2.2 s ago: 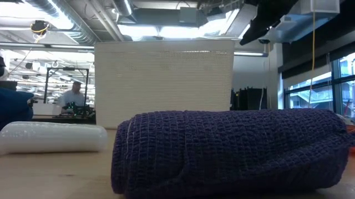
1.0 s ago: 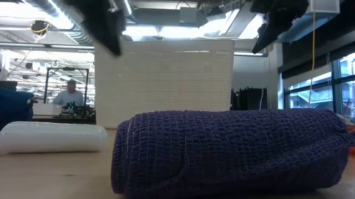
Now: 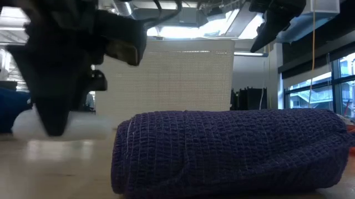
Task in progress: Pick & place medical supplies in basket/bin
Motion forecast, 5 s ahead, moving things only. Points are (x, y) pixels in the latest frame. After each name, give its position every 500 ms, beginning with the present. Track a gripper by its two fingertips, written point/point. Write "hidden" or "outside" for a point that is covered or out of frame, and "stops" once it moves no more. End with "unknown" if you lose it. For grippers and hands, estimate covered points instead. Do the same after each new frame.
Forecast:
white gauze roll: (62, 125) (77, 95) hidden hidden hidden hidden hidden hidden hidden hidden hidden
robot's left gripper: (62, 137)/(54, 136) (146, 59)/(147, 52) outside (172, 60)/(173, 59) (160, 102)/(162, 102) (158, 110)/(161, 109) (159, 100)/(164, 98) (167, 67)/(174, 61) outside outside outside
robot's right gripper: (256, 44)/(252, 51) (256, 45)/(251, 50) (256, 45)/(251, 50) (256, 44)/(251, 50) (256, 44)/(251, 50) (256, 44)/(251, 50) (256, 44)/(251, 50) (248, 40)/(241, 43) (238, 10)/(238, 28) (272, 19)/(286, 34) (345, 50)/outside

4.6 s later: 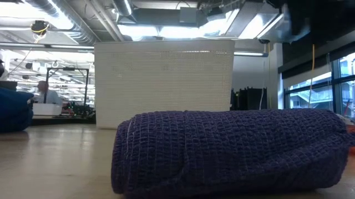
red-orange bandage roll: (352, 140) (352, 140) (352, 140) (352, 140) (352, 140) (313, 107) hidden hidden (183, 42) hidden hidden
robot's right gripper: (296, 30)/(314, 41) (349, 68)/outside outside outside outside outside outside/(231, 1) (189, 5)/(195, 10) (187, 60)/(190, 62) (191, 99)/(193, 100) (190, 104)/(192, 105)

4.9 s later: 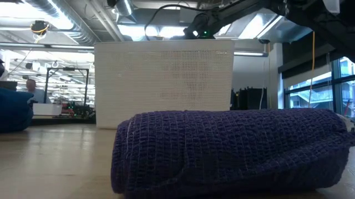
purple bandage roll: (229, 152) (229, 152) (229, 152) (229, 152) (229, 152) (229, 152) (229, 152) (236, 153) (253, 115) (266, 34) hidden
robot's left gripper: outside outside outside outside outside outside outside (206, 133)/(203, 151) (187, 186)/outside (230, 17)/outside outside
robot's right gripper: (190, 104)/(192, 105) (185, 103)/(187, 104) (177, 62)/(182, 66) (198, 8)/(204, 15) outside/(229, 1) outside outside outside outside outside outside/(292, 3)

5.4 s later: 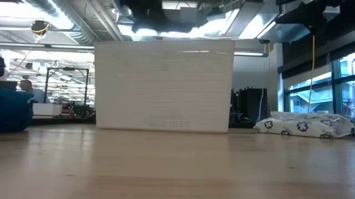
robot's left gripper: (169, 32)/(172, 28) (164, 78)/(166, 76) (162, 103)/(163, 102) (159, 104)/(161, 104) (161, 100)/(163, 100) (179, 61)/(183, 60) outside outside outside outside outside
robot's right gripper: outside/(276, 18) (264, 15)/(268, 29) (263, 18)/(267, 31) (263, 18)/(267, 31) (263, 18)/(267, 31) (261, 13)/(265, 27) (260, 19)/(266, 28) (278, 56)/(287, 61) (284, 82)/(292, 83) (286, 101)/(293, 99) (287, 112)/(292, 111)

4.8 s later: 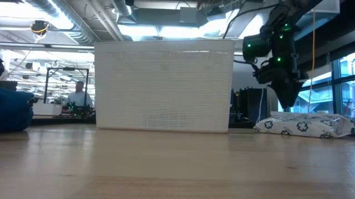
white printed packet: (307, 125) (307, 125) (313, 123) (317, 119) (313, 128) (313, 128) (311, 129) (303, 130) (297, 129) stops
robot's left gripper: outside outside outside outside outside (192, 35)/(190, 17) (266, 82)/(270, 76) (282, 130)/(282, 130) (272, 140)/(272, 139) (267, 146)/(272, 143) (265, 144)/(271, 140)
robot's right gripper: (285, 108)/(292, 106) (288, 115)/(291, 114) (302, 112)/(302, 112) (312, 93)/(312, 93) (290, 67)/(290, 67) (316, 88)/(316, 88) (346, 118)/(346, 118) (344, 132)/(344, 132) (326, 124)/(326, 125) (315, 117)/(322, 128) (295, 77)/(299, 94)

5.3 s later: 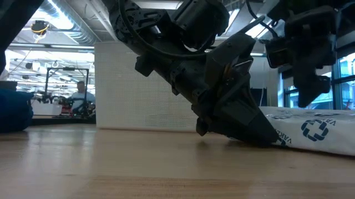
white printed packet: (297, 129) (297, 129) (297, 127) (296, 120) (293, 107) (290, 95) (259, 52) (214, 3) (190, 9) (180, 38) hidden
robot's left gripper: (264, 144)/(270, 140) (264, 144)/(271, 139) (265, 145)/(270, 139) (262, 144)/(267, 139) (260, 144)/(265, 140) (247, 117)/(253, 98) (199, 37)/(198, 2) outside outside (128, 16)/(127, 4) (129, 20)/(128, 11)
robot's right gripper: (296, 81)/(301, 104) (318, 107)/(326, 133) (306, 108)/(321, 145) (299, 86)/(309, 121) (299, 94)/(305, 115) (291, 74)/(294, 95) (279, 51)/(278, 69) outside outside (183, 65)/(186, 66) (191, 85)/(193, 84)

